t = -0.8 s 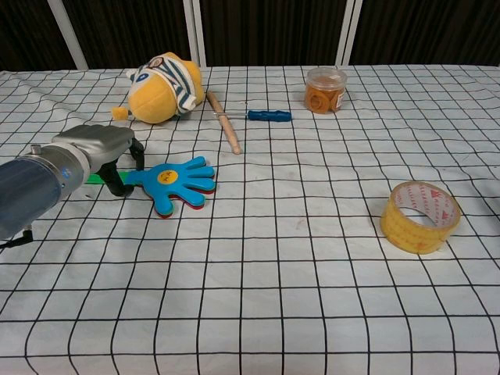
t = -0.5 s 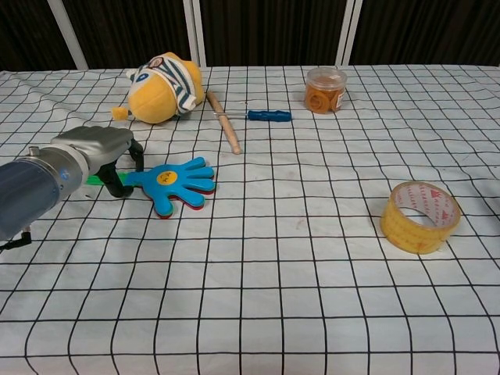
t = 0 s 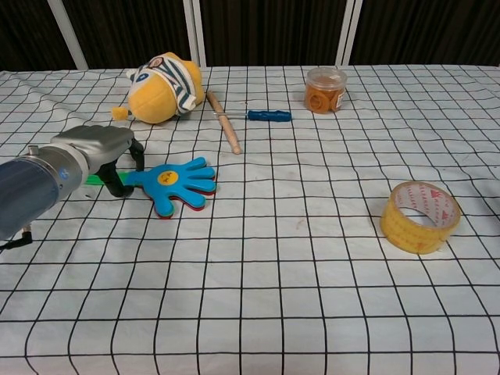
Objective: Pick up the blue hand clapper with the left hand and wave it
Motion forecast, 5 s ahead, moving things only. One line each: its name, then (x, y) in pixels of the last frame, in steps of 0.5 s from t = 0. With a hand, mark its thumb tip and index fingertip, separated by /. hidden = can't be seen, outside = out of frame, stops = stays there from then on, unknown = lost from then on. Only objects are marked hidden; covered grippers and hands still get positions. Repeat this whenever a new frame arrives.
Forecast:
blue hand clapper: (155, 183) (155, 183) (167, 158) (181, 133) (191, 92) hidden hidden (69, 77) hidden (78, 45) (69, 103)
left robot hand: (128, 193)/(141, 170) (128, 192)/(141, 169) (148, 172)/(154, 148) (161, 147)/(166, 122) (152, 100)/(168, 66) outside outside (20, 78)/(28, 42) outside (36, 65)/(41, 28) (23, 105)/(36, 78)

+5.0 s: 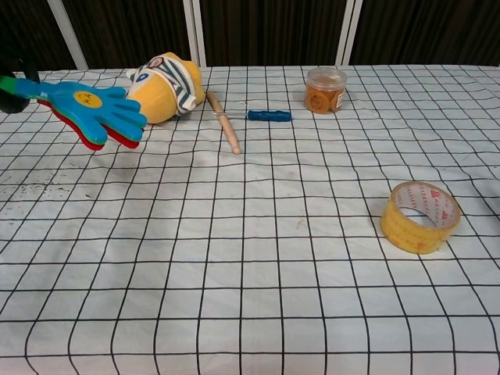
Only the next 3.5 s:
blue hand clapper: (69, 103) hidden hidden (72, 84) hidden (153, 79) (157, 173) (160, 203)
left robot hand: (23, 105)/(36, 78) outside outside (31, 69)/(40, 41) (59, 27)/(68, 6) (114, 93)/(126, 60) (125, 173)/(141, 113) (103, 183)/(118, 96)

